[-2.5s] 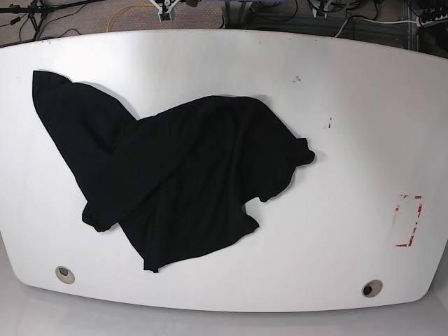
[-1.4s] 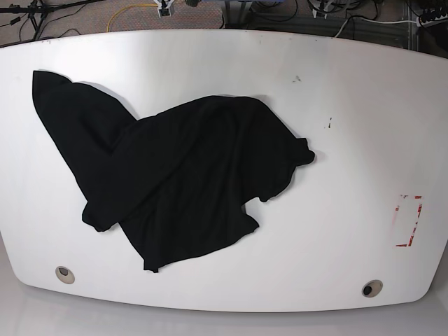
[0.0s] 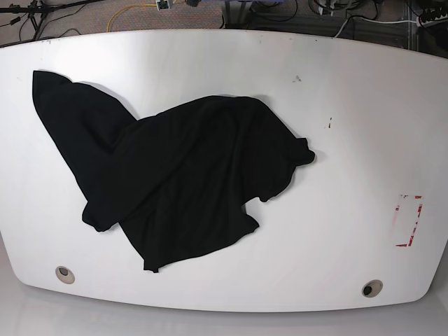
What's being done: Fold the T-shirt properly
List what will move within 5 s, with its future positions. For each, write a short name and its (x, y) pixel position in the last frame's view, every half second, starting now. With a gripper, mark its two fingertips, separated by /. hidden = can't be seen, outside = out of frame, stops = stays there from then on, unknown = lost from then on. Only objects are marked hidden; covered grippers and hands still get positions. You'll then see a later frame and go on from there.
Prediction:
robot's left gripper: outside outside outside (336, 5)/(322, 2) (333, 6)/(320, 4) (332, 0)/outside outside (349, 3)/(335, 1) (352, 7)/(337, 5) (352, 10)/(337, 7) (366, 20)/(350, 17)

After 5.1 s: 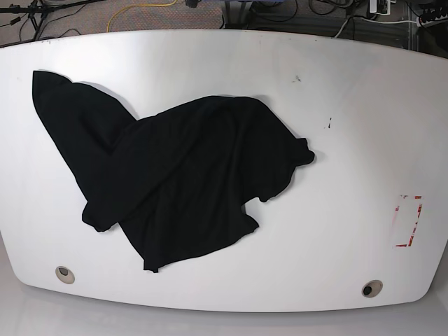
robot's left gripper: (367, 21)/(351, 19) (385, 24)/(368, 21) (382, 31)/(364, 27) (392, 46)/(374, 43) (392, 61)/(374, 59) (393, 75)/(375, 72) (397, 95)/(375, 93) (400, 111)/(379, 110) (401, 118)/(380, 117) (401, 123)/(380, 122) (403, 125)/(380, 124)
robot's right gripper: outside outside outside (164, 0)/(155, 1) (162, 19)/(153, 20) (158, 39)/(150, 41) (159, 53)/(150, 55) (158, 75)/(149, 76) (162, 90)/(153, 92) (174, 101)/(155, 105) (194, 103)/(165, 111)

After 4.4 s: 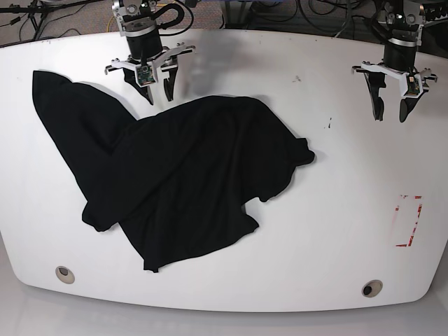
robot's left gripper: (402, 124)/(381, 123) (402, 125)/(380, 124) (403, 124)/(380, 123) (404, 124)/(382, 123) (406, 126)/(383, 125) (406, 129)/(384, 128) (407, 129)/(385, 128) (407, 129)/(385, 128) (408, 131)/(385, 130) (410, 131)/(387, 130) (412, 130)/(389, 129)
robot's right gripper: (167, 102)/(152, 105) (192, 102)/(163, 110) (188, 126)/(156, 137) (199, 138)/(167, 151) (205, 120)/(176, 133) (206, 123)/(178, 135) (207, 125)/(180, 139) (206, 125)/(177, 139) (202, 137)/(185, 145) (210, 141)/(192, 152) (219, 134)/(196, 150)

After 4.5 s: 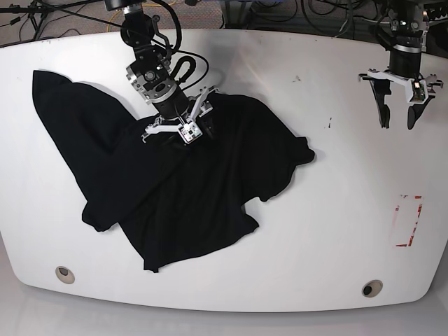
robot's right gripper: (210, 141)/(192, 152) (219, 134)/(196, 150) (261, 120)/(240, 141) (266, 120)/(248, 141) (276, 121)/(262, 143) (268, 129)/(254, 150) (263, 139)/(249, 159) (261, 135)/(247, 153) (263, 138)/(249, 157) (257, 142)/(243, 161) (256, 144)/(242, 163)

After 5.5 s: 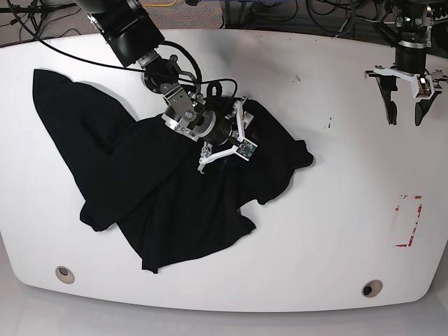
robot's left gripper: (418, 127)/(395, 127) (416, 128)/(393, 127) (417, 127)/(394, 127) (418, 130)/(395, 130) (423, 134)/(400, 134) (426, 137)/(403, 138) (427, 140)/(404, 140) (427, 140)/(404, 140) (428, 143)/(404, 143) (428, 144)/(405, 145) (423, 139)/(400, 140)
robot's right gripper: (257, 144)/(243, 163) (258, 148)/(244, 167) (256, 153)/(247, 165) (251, 159)/(250, 159) (249, 163)/(249, 164) (261, 170)/(260, 170) (281, 186)/(281, 186) (262, 207)/(261, 208) (254, 205)/(253, 205) (267, 209)/(260, 221) (283, 211)/(270, 232)

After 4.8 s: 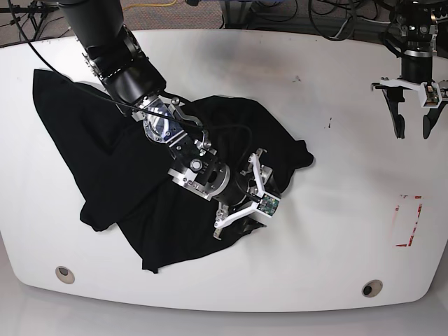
robot's left gripper: (427, 141)/(404, 141) (413, 142)/(389, 141) (375, 151)/(346, 148) (355, 142)/(329, 138) (342, 133)/(317, 130) (335, 138)/(310, 134) stops
robot's right gripper: (275, 204)/(261, 227) (294, 219)/(279, 243) (283, 231)/(260, 262) (255, 244)/(230, 267) (235, 182)/(214, 202) (226, 152)/(202, 173) (180, 133)/(154, 148) (160, 142)/(133, 154) (144, 162)/(119, 171) (145, 171)/(121, 180) (144, 169)/(120, 177)

